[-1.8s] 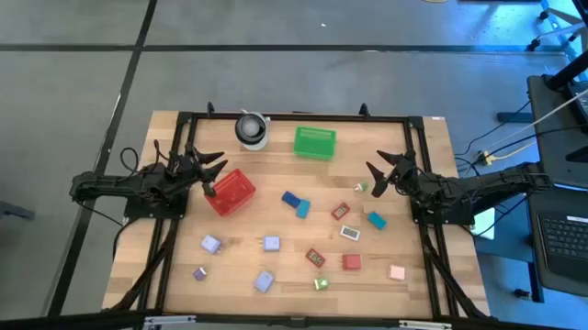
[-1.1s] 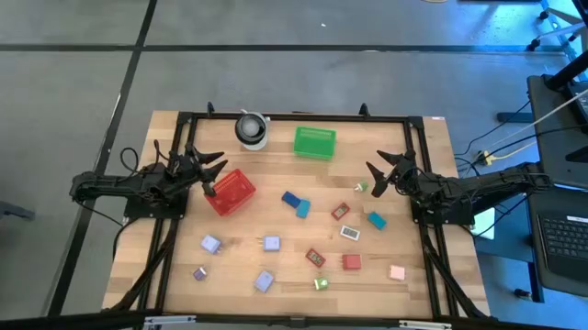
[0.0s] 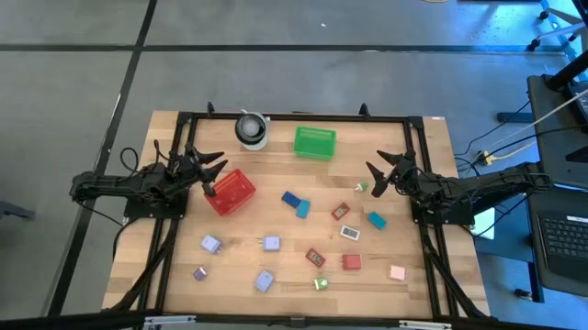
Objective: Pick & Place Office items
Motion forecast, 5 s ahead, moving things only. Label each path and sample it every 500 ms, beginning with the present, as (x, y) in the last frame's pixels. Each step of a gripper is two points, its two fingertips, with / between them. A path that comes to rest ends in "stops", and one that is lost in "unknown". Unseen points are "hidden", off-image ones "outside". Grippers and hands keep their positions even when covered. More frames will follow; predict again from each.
red eraser with label: (341, 211) (341, 211) (341, 211) (341, 211) (341, 211) (341, 211) (341, 211) (341, 211) (340, 210) (330, 192) (321, 147)
robot's left gripper: (224, 154)/(228, 161) (224, 154)/(228, 161) (223, 151)/(225, 156) (223, 151)/(225, 155) (219, 146)/(221, 149) stops
robot's right gripper: (366, 162)/(377, 151) (366, 162)/(377, 152) (365, 165)/(372, 157) (365, 165)/(367, 161) (371, 151)/(375, 145) (350, 189)/(353, 174) (348, 212)/(344, 197) (345, 215)/(338, 202) (343, 214)/(338, 204) (334, 200)/(332, 192) (317, 142)/(320, 134)

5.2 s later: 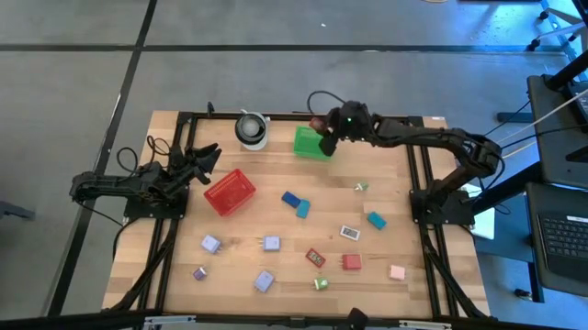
red eraser with label: (319, 125) (317, 132) (315, 140) (315, 143) stops
robot's right gripper: (317, 131)/(322, 124) (313, 144)/(317, 138) (313, 147)/(318, 141) (312, 146)/(319, 138) (322, 147)/(331, 138) (343, 180)/(349, 171) (345, 215)/(351, 206) (341, 233)/(345, 222) (343, 240)/(348, 222) (345, 238)/(349, 223) (345, 235)/(347, 227)

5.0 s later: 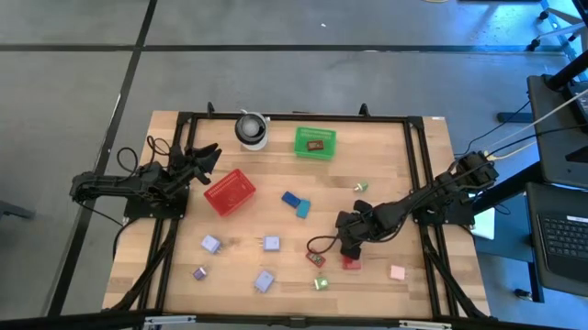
robot's left gripper: (218, 145)/(221, 150) (218, 145)/(221, 150) (218, 145)/(221, 150) (218, 145)/(221, 150) (218, 145)/(221, 150) (218, 145)/(221, 150) (218, 145)/(220, 149) (222, 152)/(222, 157) (239, 167)/(241, 176) (249, 201)/(248, 211) (237, 211)/(236, 223)
robot's right gripper: (345, 235)/(347, 227) (318, 198)/(323, 191) (313, 148)/(319, 141) (310, 134)/(317, 128) (310, 141)/(315, 135) (307, 144)/(316, 136) (300, 134)/(312, 126) (287, 129)/(296, 122) (284, 133)/(292, 125) (289, 150)/(296, 140) (291, 152)/(297, 142)

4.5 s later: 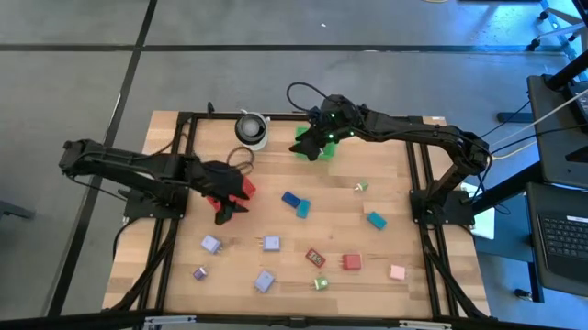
large lavender charger: (211, 244) (211, 244) (211, 244) (211, 244) (211, 244) hidden hidden hidden hidden (242, 222) (261, 185)
robot's left gripper: (249, 201)/(248, 211) (237, 211)/(236, 223) (237, 218)/(235, 229) (231, 218)/(225, 232) (225, 231)/(217, 245) (222, 237)/(214, 252) (219, 237)/(211, 252) (219, 241)/(211, 255) (219, 240)/(213, 251) (239, 224)/(234, 236) (265, 173)/(269, 187)

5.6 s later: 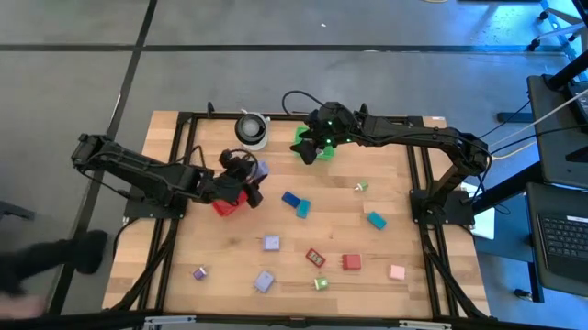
large lavender charger: (258, 171) hidden hidden (229, 197) (230, 198) (230, 198) (230, 198) (230, 198) (230, 198) (230, 198) hidden
small purple charger: (199, 273) (199, 273) (199, 273) (199, 273) (199, 273) (199, 273) hidden hidden hidden hidden (267, 196)
robot's left gripper: (258, 164)/(266, 174) (232, 175)/(241, 183) (224, 185)/(233, 193) (228, 187)/(238, 195) (232, 213)/(241, 219) (215, 241)/(221, 253) (195, 262)/(202, 274) (195, 268)/(203, 279) (202, 276)/(206, 282) (242, 241)/(246, 247) (274, 184)/(276, 191)
robot's right gripper: (290, 148)/(299, 136) (293, 136)/(305, 125) (293, 134)/(306, 124) (293, 135)/(306, 124) (293, 136)/(305, 126) (291, 142)/(301, 131) stops

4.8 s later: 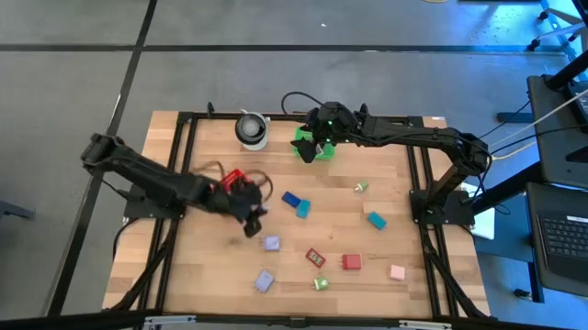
small purple charger: (263, 207) (273, 180) (269, 171) (244, 162) (233, 172) (231, 182) (240, 187) (245, 190) stops
robot's left gripper: (265, 204)/(268, 211) (278, 179)/(279, 187) (278, 171)/(276, 180) (246, 164)/(246, 171) (233, 173)/(236, 179) (231, 185)/(234, 190) (232, 184)/(236, 192) (241, 175)/(245, 184) (245, 170)/(248, 179) stops
robot's right gripper: (291, 142)/(300, 129) (291, 142)/(300, 129) (289, 139)/(299, 128) (289, 137)/(300, 127) (290, 128)/(303, 119) (290, 130)/(303, 119) (290, 131)/(302, 120) (292, 151)/(305, 145) (285, 186)/(295, 174) (284, 201)/(291, 188) (285, 202)/(291, 187)

